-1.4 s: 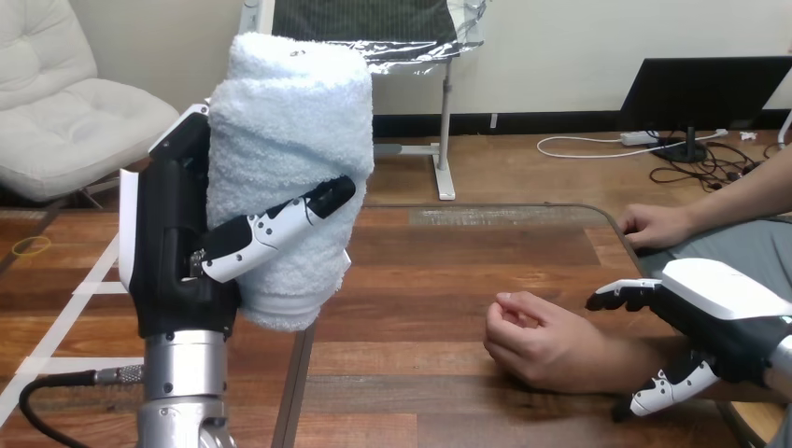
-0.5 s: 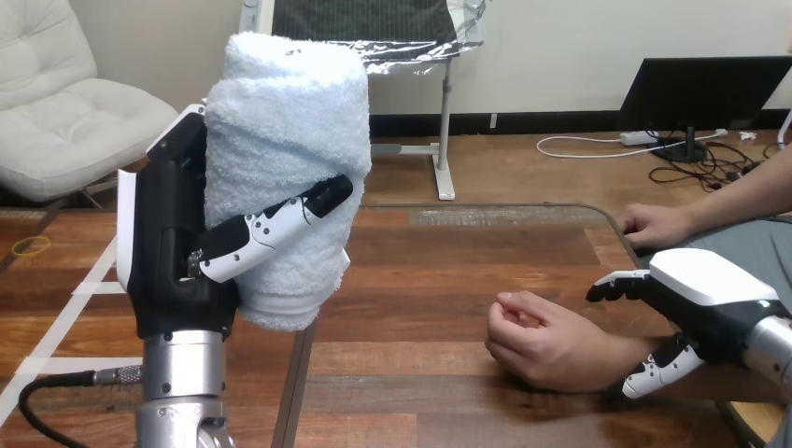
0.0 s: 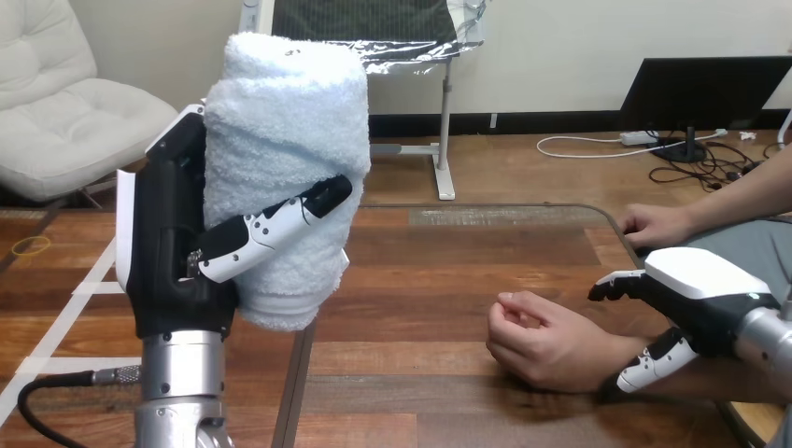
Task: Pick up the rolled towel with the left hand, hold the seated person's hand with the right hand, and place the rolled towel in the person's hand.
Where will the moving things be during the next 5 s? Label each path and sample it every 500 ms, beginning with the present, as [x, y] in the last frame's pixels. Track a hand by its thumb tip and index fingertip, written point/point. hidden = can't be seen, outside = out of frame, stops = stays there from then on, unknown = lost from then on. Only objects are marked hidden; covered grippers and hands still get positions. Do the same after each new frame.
rolled light blue towel: [286, 179] [280, 177] [275, 175] [264, 173] [260, 171] [256, 170] [246, 170] [239, 170] [238, 170] [239, 168] [243, 166]
left robot hand: [346, 184]/[281, 89] [342, 183]/[274, 87] [337, 181]/[268, 85] [328, 180]/[256, 82] [324, 178]/[251, 82] [320, 177]/[247, 81] [311, 174]/[237, 81] [305, 173]/[230, 82] [304, 173]/[229, 82] [305, 171]/[231, 80] [309, 170]/[235, 78]
right robot hand: [604, 394]/[590, 296] [599, 396]/[590, 300] [595, 398]/[590, 305] [607, 404]/[592, 310] [618, 407]/[596, 313] [624, 407]/[600, 315] [626, 406]/[607, 317] [626, 406]/[613, 318] [627, 405]/[617, 317] [628, 403]/[621, 315] [628, 400]/[625, 313]

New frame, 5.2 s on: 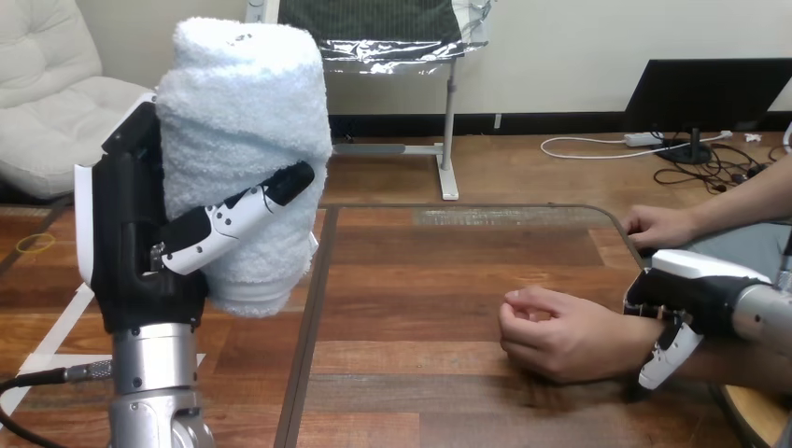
rolled light blue towel: [244, 165] [257, 166] [271, 167] [285, 168] [300, 175] [319, 184] [342, 195] [368, 205] [398, 207] [409, 211] [405, 217]
left robot hand: [311, 170]/[236, 77] [322, 171]/[251, 78] [333, 173]/[265, 80] [344, 174]/[280, 82] [356, 178]/[297, 89] [370, 184]/[317, 100] [389, 192]/[342, 115] [409, 198]/[369, 127] [438, 196]/[401, 134] [447, 198]/[411, 139] [444, 201]/[407, 143]
right robot hand: [629, 398]/[626, 312] [630, 376]/[629, 287] [631, 353]/[632, 262] [632, 330]/[635, 238] [628, 319]/[632, 224] [623, 311]/[627, 215] [615, 309]/[619, 214] [606, 308]/[609, 213] [592, 307]/[594, 211] [581, 308]/[582, 212] [572, 310]/[572, 215]
human hand on the left: [506, 296]/[511, 314] [507, 269]/[505, 285] [507, 243]/[499, 257] [507, 217]/[493, 228] [505, 200]/[476, 227] [499, 189]/[462, 230] [488, 189]/[450, 239] [477, 188]/[437, 245] [465, 186]/[417, 242] [455, 191]/[401, 248] [447, 199]/[388, 262]

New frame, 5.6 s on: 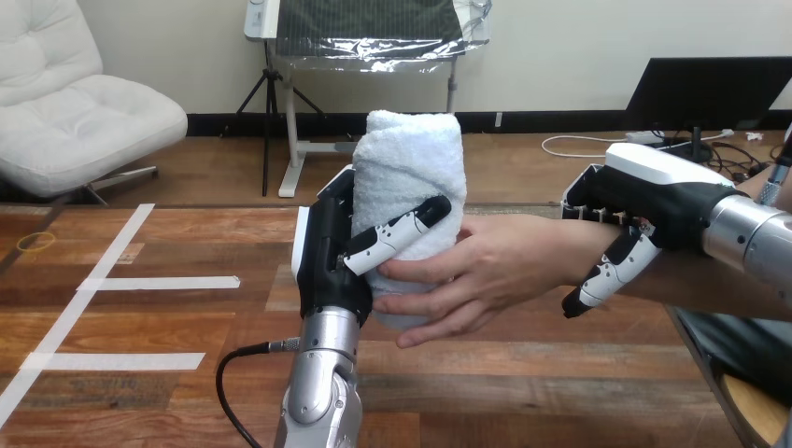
rolled light blue towel: [410, 219] [415, 219] [416, 218] [417, 218] [418, 216] [418, 214] [423, 198] [436, 177] [442, 181] [449, 185] [455, 188]
left robot hand: [448, 203]/[411, 146] [454, 204]/[417, 146] [455, 204]/[418, 145] [457, 204]/[420, 145] [457, 203]/[419, 142] [457, 202]/[418, 140] [441, 176]/[415, 117] [417, 135]/[415, 89] [394, 128]/[407, 84] [371, 122]/[400, 78] [346, 117]/[387, 73]
right robot hand: [567, 312]/[564, 218] [563, 313]/[561, 219] [561, 312]/[559, 219] [559, 312]/[558, 219] [559, 311]/[559, 219] [558, 309]/[561, 219] [554, 296]/[566, 217] [549, 275]/[572, 217] [558, 250]/[578, 191] [567, 225]/[585, 165] [580, 195]/[594, 134]
human hand on the left: [442, 212]/[380, 267] [441, 215]/[376, 270] [441, 215]/[382, 269] [441, 215]/[387, 267] [441, 215]/[390, 265] [442, 214]/[392, 262] [445, 206]/[398, 250] [453, 194]/[405, 233] [458, 200]/[410, 238] [464, 205]/[415, 243] [468, 209]/[420, 248]

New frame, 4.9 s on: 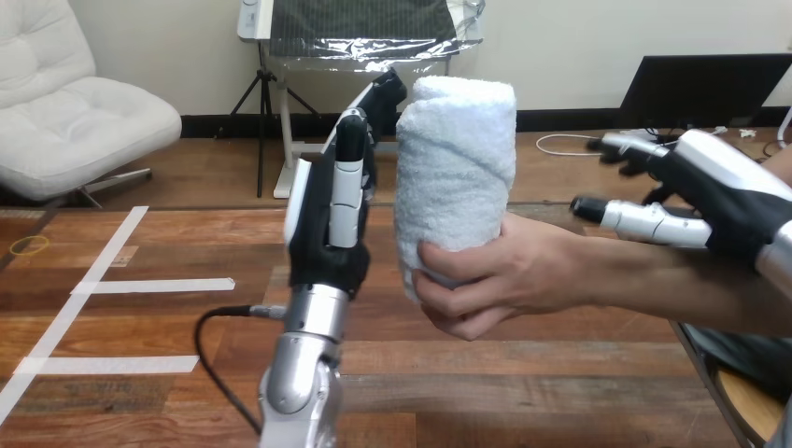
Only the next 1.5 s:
left robot hand: [353, 116]/[394, 74] [322, 120]/[361, 68] [295, 171]/[340, 91] [270, 210]/[327, 119]
right robot hand: [574, 205]/[590, 145] [604, 155]/[610, 93] [640, 144]/[625, 64] [674, 176]/[634, 63]

